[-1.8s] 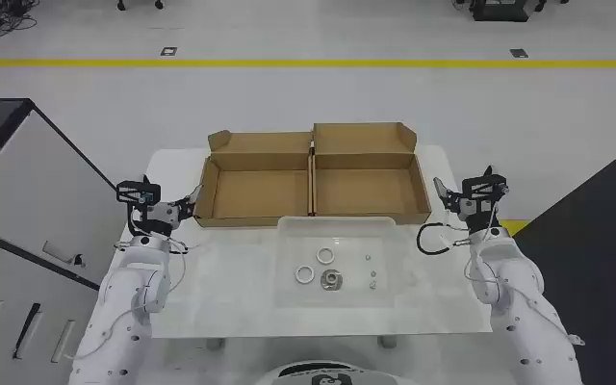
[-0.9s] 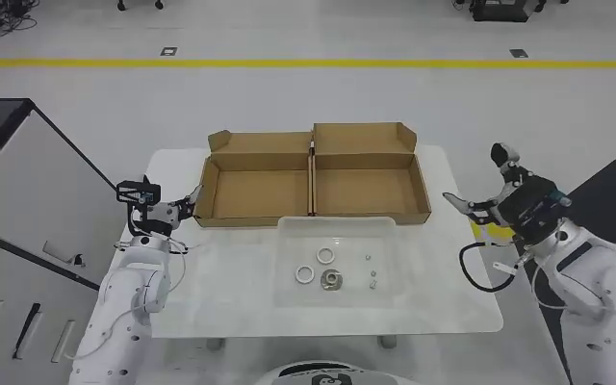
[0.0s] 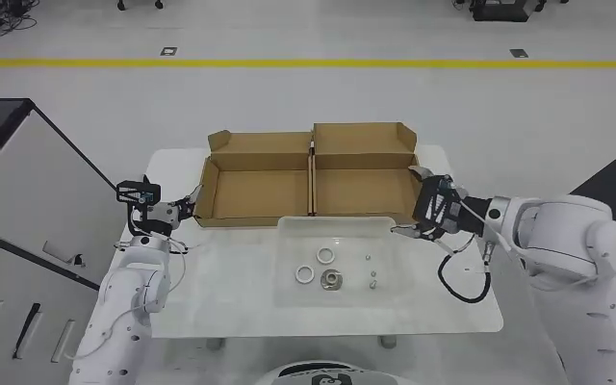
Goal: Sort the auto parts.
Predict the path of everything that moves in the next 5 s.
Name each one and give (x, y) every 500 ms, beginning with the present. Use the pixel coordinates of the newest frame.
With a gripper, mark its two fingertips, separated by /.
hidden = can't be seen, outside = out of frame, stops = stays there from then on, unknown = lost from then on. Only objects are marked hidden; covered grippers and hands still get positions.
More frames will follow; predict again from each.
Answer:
robot's right gripper: (391, 234)/(415, 167) (376, 239)/(391, 176) (371, 264)/(379, 204) (373, 286)/(376, 226) (376, 283)/(377, 222) (373, 289)/(371, 227) (377, 287)/(377, 228) (379, 283)/(376, 246) (374, 285)/(371, 257) (374, 286)/(371, 258) (378, 288)/(375, 261)

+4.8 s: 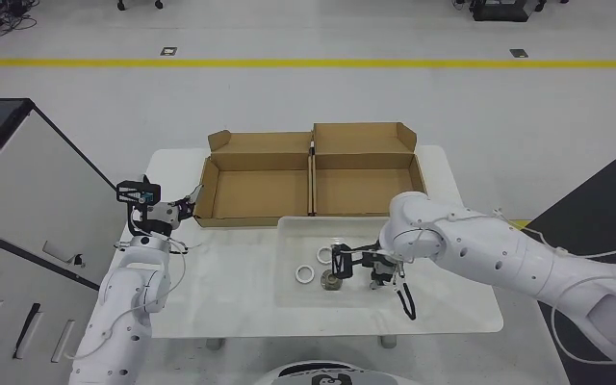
small silver bolt: (372, 285) (372, 285) (372, 285) (372, 285) (372, 282) (372, 273) (375, 268) (359, 237) (341, 192) (364, 167) (395, 153)
robot's right gripper: (376, 288)/(373, 260) (377, 290)/(375, 264) (377, 290)/(375, 268) (377, 289)/(376, 269) (374, 279)/(373, 278) (373, 264)/(373, 264) (378, 260)/(378, 259) (351, 242)/(351, 241) (345, 178)/(344, 178) (367, 160)/(366, 159) (383, 144)/(381, 144)

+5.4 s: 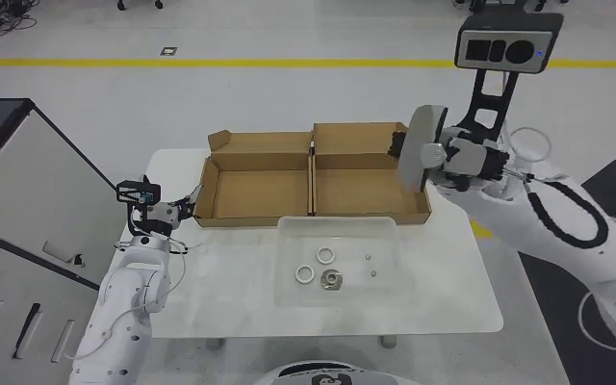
small silver bolt: (432, 155) (597, 137) (485, 158) (463, 165) (522, 155) (486, 162) (434, 179) (471, 187) (511, 183) (534, 181) (463, 133)
robot's right gripper: (418, 153)/(416, 152) (552, 141)/(549, 141) (436, 161)/(434, 160) (438, 170)/(436, 170) (523, 152)/(520, 152) (433, 163)/(432, 162) (411, 173)/(409, 173) (490, 182)/(488, 181) (503, 178)/(501, 177) (503, 178)/(501, 177) (453, 131)/(452, 131)

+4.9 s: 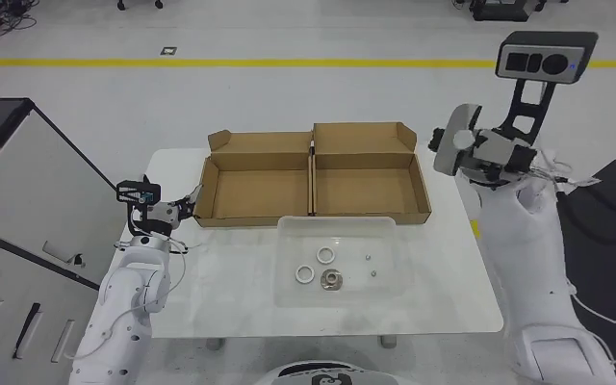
small silver bolt: (464, 140) (461, 105) (414, 91) (381, 143) (378, 179) (386, 188) (395, 196) (396, 196) (397, 198) (398, 198) hidden
robot's right gripper: (453, 141)/(451, 141) (466, 106)/(466, 106) (423, 90)/(423, 89) (379, 144)/(379, 144) (382, 176)/(383, 176) (393, 188)/(394, 188) (399, 194)/(400, 194) (399, 198)/(404, 195) (388, 190)/(413, 170) (376, 192)/(411, 156) (354, 240)/(377, 190)

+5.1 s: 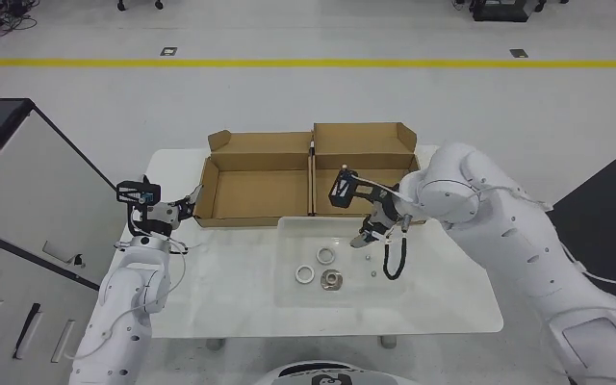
robot's right gripper: (353, 249)/(374, 197) (354, 272)/(369, 218) (358, 280)/(371, 223) (369, 286)/(377, 230) (368, 279)/(374, 242) (370, 275)/(376, 250) (370, 272)/(376, 248) (366, 268)/(374, 244) (365, 265)/(374, 242) (365, 266)/(374, 244) (364, 267)/(372, 247)

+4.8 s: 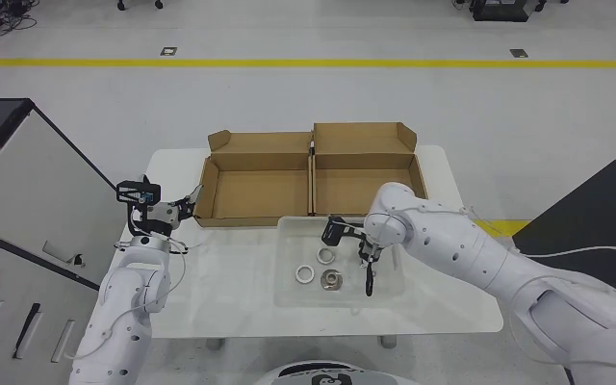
small silver nut: hidden hidden hidden hidden hidden hidden (355, 211) (379, 201) (419, 184) (444, 168) (489, 187)
robot's right gripper: (364, 267)/(372, 246) (365, 266)/(372, 248) (368, 264)/(373, 251) (370, 259)/(370, 258) (356, 258)/(356, 257) (358, 262)/(358, 262) (350, 231)/(350, 231) (380, 188)/(379, 188) (414, 184)/(413, 184) (439, 169)/(437, 169) (473, 194)/(471, 194)

